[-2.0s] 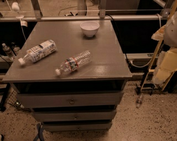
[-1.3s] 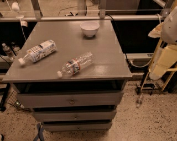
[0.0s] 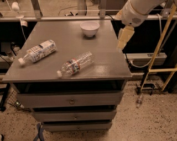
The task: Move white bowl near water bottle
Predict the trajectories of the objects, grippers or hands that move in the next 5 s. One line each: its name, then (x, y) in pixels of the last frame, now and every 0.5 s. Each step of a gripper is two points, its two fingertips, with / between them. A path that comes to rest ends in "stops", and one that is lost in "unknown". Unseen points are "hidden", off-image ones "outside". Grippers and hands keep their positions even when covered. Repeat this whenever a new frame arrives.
robot gripper: (119, 50)/(115, 19) (114, 47)/(110, 17) (110, 42)/(107, 13) (107, 38)/(105, 10) (102, 37)/(101, 10) (97, 38)/(97, 11) (94, 40)/(93, 14) (92, 41)/(91, 20) (91, 38)/(91, 26) (90, 35)/(91, 29) (91, 32)/(92, 26)

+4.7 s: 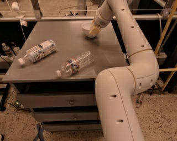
white bowl: (91, 29) (91, 25) (91, 24) (92, 24) (93, 23) (100, 25) (102, 29) (102, 34) (102, 40) (102, 45) (101, 47)
robot gripper: (90, 34)/(92, 29) (91, 31)/(92, 25) (92, 29)/(93, 24) (93, 29)/(94, 24) (94, 29)/(95, 24) (101, 32)/(102, 25) (103, 37)/(104, 30) (104, 42)/(104, 36) (104, 48)/(104, 42) (103, 54)/(103, 47) (103, 55)/(103, 49)

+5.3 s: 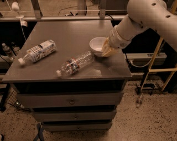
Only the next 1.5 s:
robot gripper: (103, 55)/(103, 49) (105, 62)/(102, 44) (109, 67)/(103, 39) (112, 69)/(105, 35)

